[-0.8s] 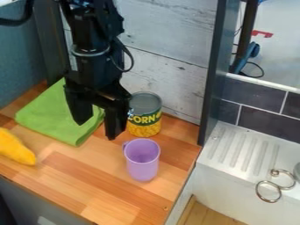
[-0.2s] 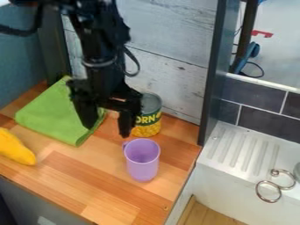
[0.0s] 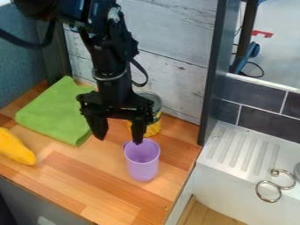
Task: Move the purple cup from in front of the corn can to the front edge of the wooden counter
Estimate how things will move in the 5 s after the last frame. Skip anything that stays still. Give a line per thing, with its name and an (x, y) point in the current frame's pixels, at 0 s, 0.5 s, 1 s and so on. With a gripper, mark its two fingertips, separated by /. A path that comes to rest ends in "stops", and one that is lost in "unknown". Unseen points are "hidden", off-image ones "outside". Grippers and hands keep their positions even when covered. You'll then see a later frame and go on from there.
purple cup: (142, 160) (142, 160) (143, 161) (145, 163) (148, 166) (150, 190) (144, 209) (142, 215) (135, 218) (132, 219) (132, 219)
black robot gripper: (101, 139)/(138, 144) (105, 153)/(141, 155) (110, 163)/(142, 163) (117, 166)/(141, 164) (124, 169)/(140, 165) (128, 191)/(140, 189) (122, 208)/(135, 209) (123, 209)/(134, 216) (121, 210)/(134, 222) (94, 185)/(110, 203) (62, 151)/(81, 172)

